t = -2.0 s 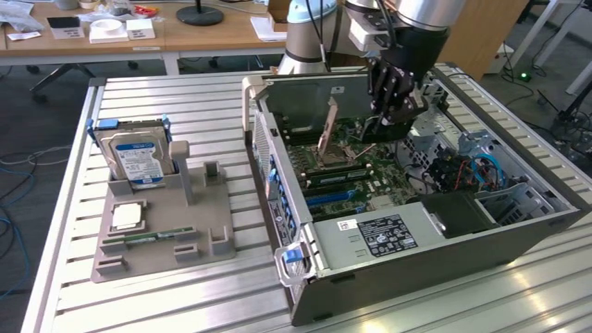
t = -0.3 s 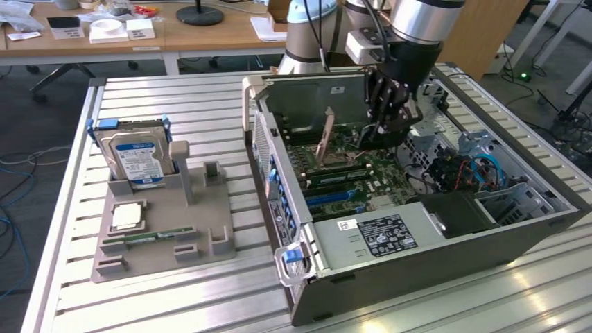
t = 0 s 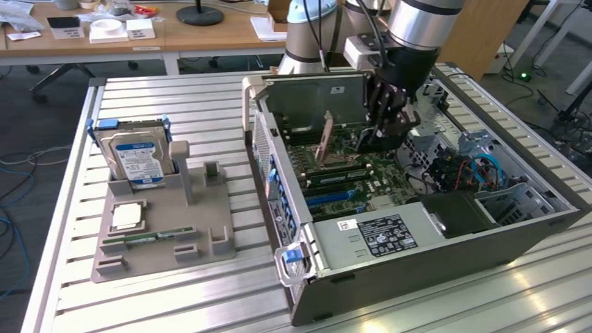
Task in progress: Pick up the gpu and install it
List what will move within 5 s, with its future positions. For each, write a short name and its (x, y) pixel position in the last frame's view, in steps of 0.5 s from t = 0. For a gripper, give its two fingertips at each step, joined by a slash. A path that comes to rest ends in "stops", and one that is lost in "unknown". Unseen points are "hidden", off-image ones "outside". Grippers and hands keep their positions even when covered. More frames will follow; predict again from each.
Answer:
graphics card with metal bracket: (364, 139) (362, 141) (360, 144) (359, 146) (358, 150) (357, 153) (356, 155) (355, 156) (355, 158) stops
gripper: (369, 136)/(373, 142) (367, 140)/(371, 146) (366, 143)/(370, 149) (365, 144)/(369, 151) (364, 147)/(368, 153) (362, 150)/(366, 157) (361, 152)/(365, 159) (360, 154)/(364, 160) stops

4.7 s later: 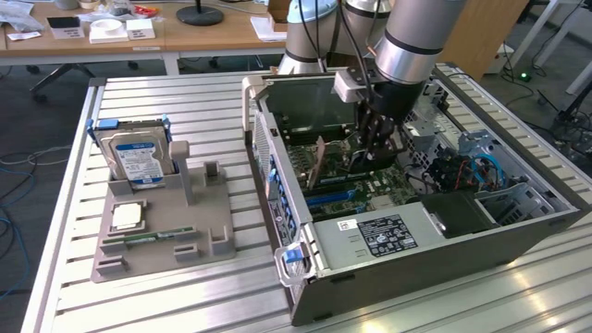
graphics card with metal bracket: (354, 160) (354, 162) (353, 164) (351, 165) (350, 165) (348, 166) (345, 166) (343, 169) (342, 171) stops
gripper: (361, 157)/(364, 164) (360, 159)/(364, 166) (358, 162)/(362, 169) (356, 163)/(360, 170) (356, 164)/(359, 171) (356, 164)/(359, 171) (353, 165)/(356, 172) (349, 169)/(353, 176) stops

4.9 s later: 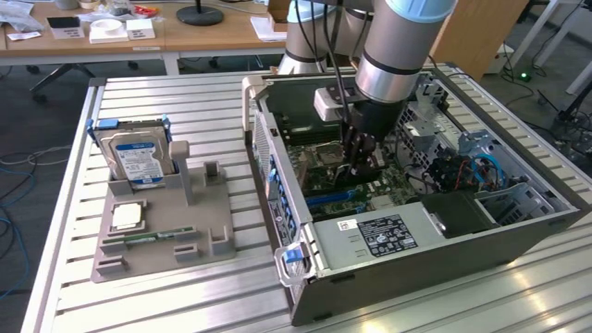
graphics card with metal bracket: (339, 171) (337, 172) (335, 172) (334, 173) (334, 174) (333, 174) (332, 175) stops

